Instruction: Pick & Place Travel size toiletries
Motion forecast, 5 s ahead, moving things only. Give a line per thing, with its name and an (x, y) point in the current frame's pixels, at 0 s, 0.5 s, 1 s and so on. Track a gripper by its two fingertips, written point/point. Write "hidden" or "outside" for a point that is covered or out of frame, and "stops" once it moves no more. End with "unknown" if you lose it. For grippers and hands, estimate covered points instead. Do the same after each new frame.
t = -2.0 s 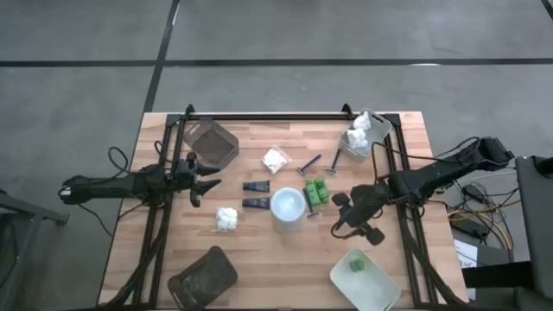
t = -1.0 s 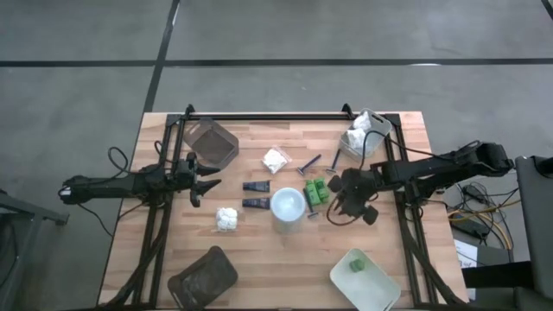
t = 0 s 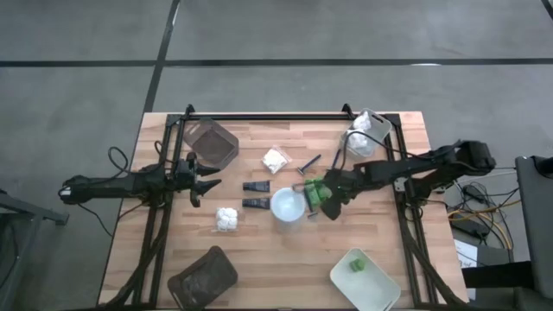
small green bottle: (321, 189) (321, 189) (321, 189) (321, 189) (321, 190) (335, 193) hidden hidden hidden (353, 211) (342, 201)
robot's right gripper: (323, 209)/(328, 203) (327, 201)/(336, 197) (322, 203)/(330, 199) (323, 200)/(329, 198) (324, 202)/(328, 200) (344, 204)/(347, 202) (376, 221)/(379, 218) (393, 232)/(396, 229) (394, 234)/(397, 232) (365, 219)/(367, 216) (355, 210)/(357, 207)

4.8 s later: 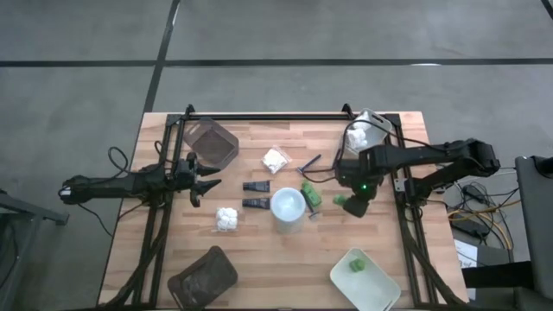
small green bottle: (345, 202) (339, 200) (335, 184) (332, 172) (330, 167) (328, 165) (326, 164) (324, 162) (322, 155) (320, 148) (318, 142)
robot's left gripper: (221, 172)/(222, 182) (220, 168)/(221, 178) (208, 147)/(207, 151) (248, 144)/(250, 155) (301, 131)/(299, 144) (320, 148)/(317, 161) (325, 151)/(321, 163) (325, 154)/(323, 161) (320, 157)/(318, 164) (314, 139)/(316, 147) (315, 137)/(317, 144)
robot's right gripper: (357, 211)/(359, 208) (352, 208)/(354, 205) (347, 195)/(349, 192) (344, 182)/(345, 180) (342, 180)/(343, 177) (340, 173)/(341, 171) (337, 171)/(338, 168) (336, 168)/(336, 166) (338, 163)/(338, 156) (332, 150)/(330, 136) (329, 144)/(327, 134)

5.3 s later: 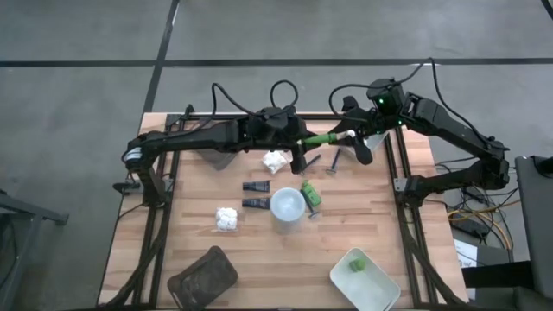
small green bottle: (320, 139) (319, 140) (319, 140) (325, 146) (331, 151) (337, 156) (341, 161) (343, 165) (346, 183) (354, 207) (373, 234)
robot's left gripper: (316, 133)/(318, 140) (315, 134)/(317, 141) (315, 134)/(317, 141) (314, 131)/(318, 143) (290, 122)/(293, 138) (271, 112)/(274, 129) (264, 134)/(264, 151) (240, 151)/(239, 165) (238, 161)/(237, 175) stops
robot's right gripper: (329, 143)/(328, 136) (330, 144)/(329, 136) (330, 143)/(329, 137) (333, 144)/(332, 139) (344, 154)/(343, 149) (351, 157)/(350, 152) (355, 161)/(354, 156) (357, 164)/(355, 159) (359, 180)/(357, 176) (367, 204)/(366, 200) (389, 234)/(388, 230)

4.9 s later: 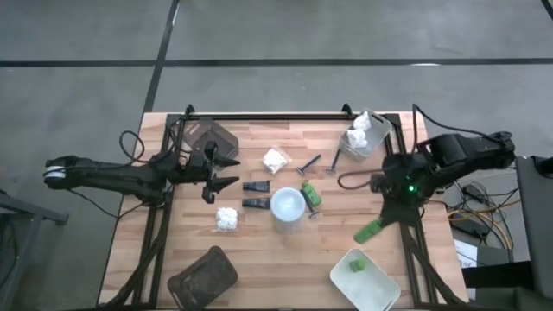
small green bottle: (369, 230) (388, 250) (389, 249) (389, 253) (388, 258) hidden hidden hidden hidden hidden hidden
robot's right gripper: (383, 228)/(382, 224) (399, 246)/(399, 242) (402, 250)/(403, 246) (395, 249)/(398, 246) (394, 263)/(398, 260) (390, 272)/(394, 269) (384, 275)/(388, 272) (378, 275)/(382, 272) (374, 280)/(379, 277) stops

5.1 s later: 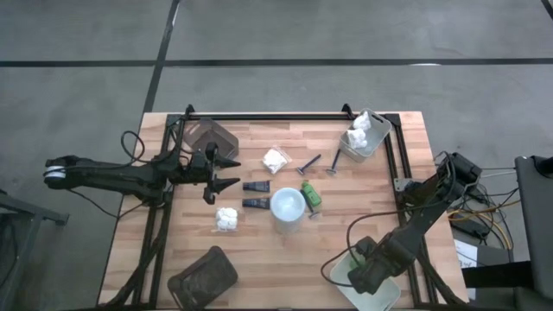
robot's right gripper: (371, 280)/(380, 274) (374, 280)/(386, 268) (361, 261)/(366, 247) (347, 214)/(348, 201) (345, 180)/(349, 168) (332, 178)/(335, 166) (313, 176)/(319, 166) (306, 173)/(313, 166) (303, 181)/(310, 174) (301, 185)/(307, 179) (302, 185)/(307, 181)

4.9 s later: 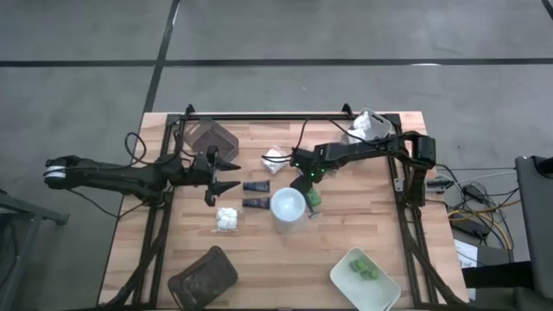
small green bottle: (311, 194) (317, 192) (323, 191) (334, 190) (335, 189) (332, 187) (328, 181) (318, 175) (307, 159) (303, 148) (299, 142)
robot's left gripper: (239, 166)/(239, 180) (239, 166)/(239, 180) (239, 166)/(239, 180) (239, 166)/(239, 180) (239, 166)/(239, 180) (239, 166)/(239, 180) (231, 154)/(229, 167) (254, 147)/(252, 158) (285, 144)/(286, 156) (297, 140)/(301, 150) (297, 131)/(302, 140)
robot's right gripper: (302, 185)/(307, 181) (306, 187)/(309, 184) (310, 183)/(312, 180) (322, 180)/(324, 177) (325, 180)/(326, 176) (323, 176)/(323, 172) (323, 168)/(323, 164) (310, 163)/(310, 159) (302, 142)/(302, 137) (298, 132)/(298, 128) (295, 127)/(296, 123)

